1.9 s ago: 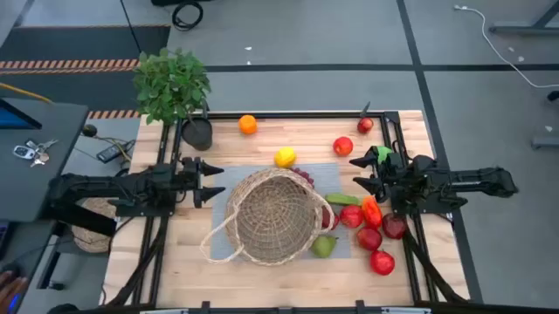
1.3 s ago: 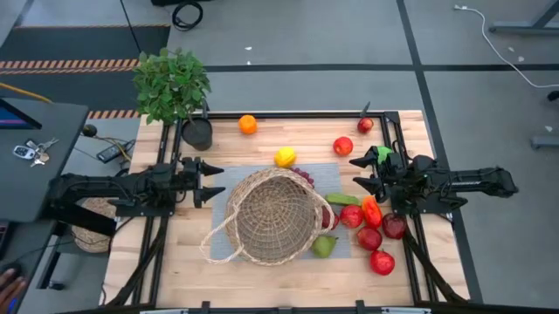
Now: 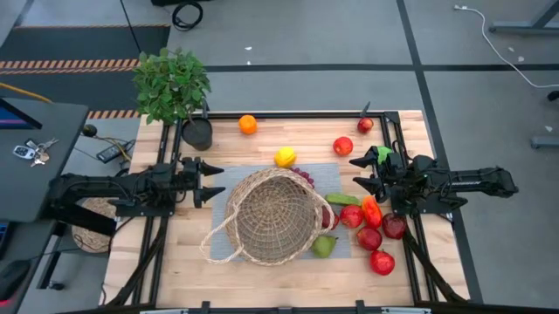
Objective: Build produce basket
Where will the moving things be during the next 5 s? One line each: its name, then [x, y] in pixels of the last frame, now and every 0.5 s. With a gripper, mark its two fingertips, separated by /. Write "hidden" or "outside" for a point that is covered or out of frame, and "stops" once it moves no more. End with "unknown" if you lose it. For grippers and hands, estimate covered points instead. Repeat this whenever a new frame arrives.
robot's left gripper: [225, 171]/[226, 188] [225, 171]/[226, 187] [224, 167]/[225, 182] [224, 167]/[225, 181] [225, 149]/[232, 158] [243, 126]/[256, 135] [257, 115]/[271, 126] [244, 106]/[260, 116] [241, 111]/[257, 121] [239, 120]/[255, 129] [240, 121]/[252, 129]

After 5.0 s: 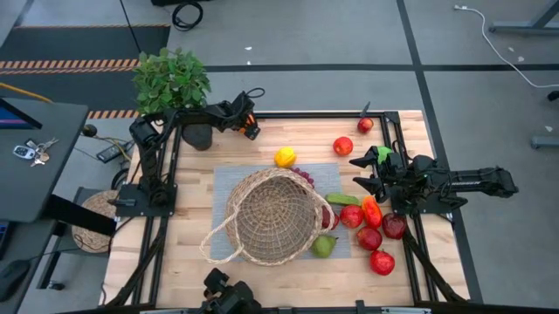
orange: [246, 124] [251, 119] [266, 115] [283, 137] [287, 152] [287, 175] [287, 178] [287, 180] [288, 180] [286, 184] [282, 192]
robot's left gripper: [240, 121]/[252, 129] [246, 121]/[255, 128] [264, 114]/[271, 123] [286, 132]/[288, 145] [293, 141]/[292, 159] [294, 169]/[290, 188] [293, 171]/[292, 177] [293, 174]/[292, 174] [293, 164]/[292, 183] [291, 169]/[290, 189] [287, 188]/[281, 201]

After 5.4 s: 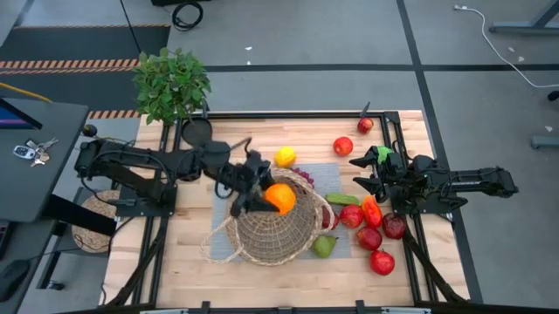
orange: [279, 199] [285, 212] [289, 222] [286, 216] hidden hidden hidden [275, 215] stops
robot's left gripper: [286, 198]/[279, 212] [285, 203]/[282, 224] [295, 209]/[286, 222] [295, 206]/[283, 215] [286, 205]/[275, 216] [279, 206]/[267, 219] [283, 201]/[270, 221] [294, 176]/[288, 203] [295, 128]/[297, 150] [281, 124]/[284, 143] [290, 143]/[292, 160]

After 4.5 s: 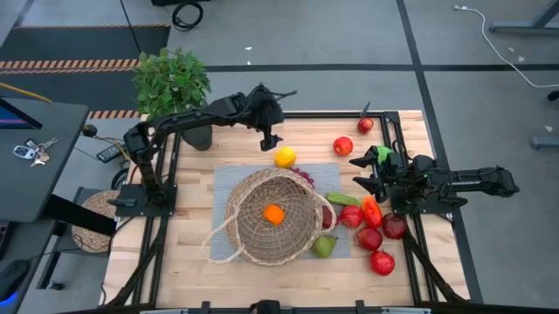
yellow bell pepper: [285, 158] [285, 158] [283, 156] [283, 155] [282, 153] [286, 159] [291, 166] [297, 174] [290, 185] [283, 196] [281, 211]
robot's left gripper: [281, 124]/[284, 143] [290, 143]/[292, 160] [287, 148]/[290, 165] [283, 150]/[286, 166] [281, 150]/[283, 163] [285, 136]/[288, 150] [300, 128]/[299, 148] [298, 160]/[296, 182] [292, 201]/[282, 217] [288, 197]/[275, 196] [290, 214]/[276, 206]

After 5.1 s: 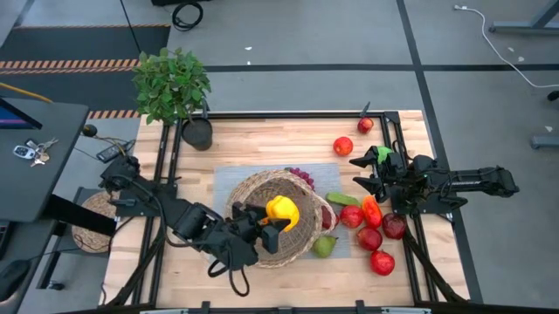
orange: [273, 215] [273, 215] hidden hidden [272, 214] [272, 214] [268, 210] [263, 205] stops
yellow bell pepper: [281, 214] [286, 221] [281, 225] [279, 220] [271, 219] [256, 225] [247, 229] stops
robot's left gripper: [289, 216]/[276, 208] [292, 211]/[282, 226] [288, 213]/[281, 234] [289, 212]/[284, 231] [273, 208]/[271, 225] [264, 204]/[263, 226] [274, 187]/[275, 211] [271, 156]/[274, 184] [234, 139]/[239, 166] [211, 139]/[214, 163] [216, 156]/[216, 178]

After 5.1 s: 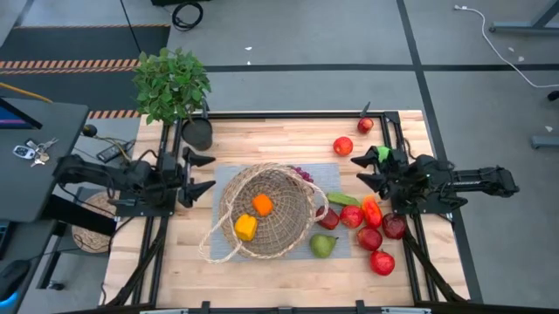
robot's right gripper: [356, 172]/[351, 158] [370, 157]/[362, 144] [346, 164]/[349, 150] [345, 203]/[348, 186] [347, 233]/[349, 214] [332, 258]/[333, 237] [326, 257]/[326, 235] [329, 254]/[330, 229] [327, 263]/[328, 239] [318, 263]/[314, 237] [320, 262]/[315, 237]

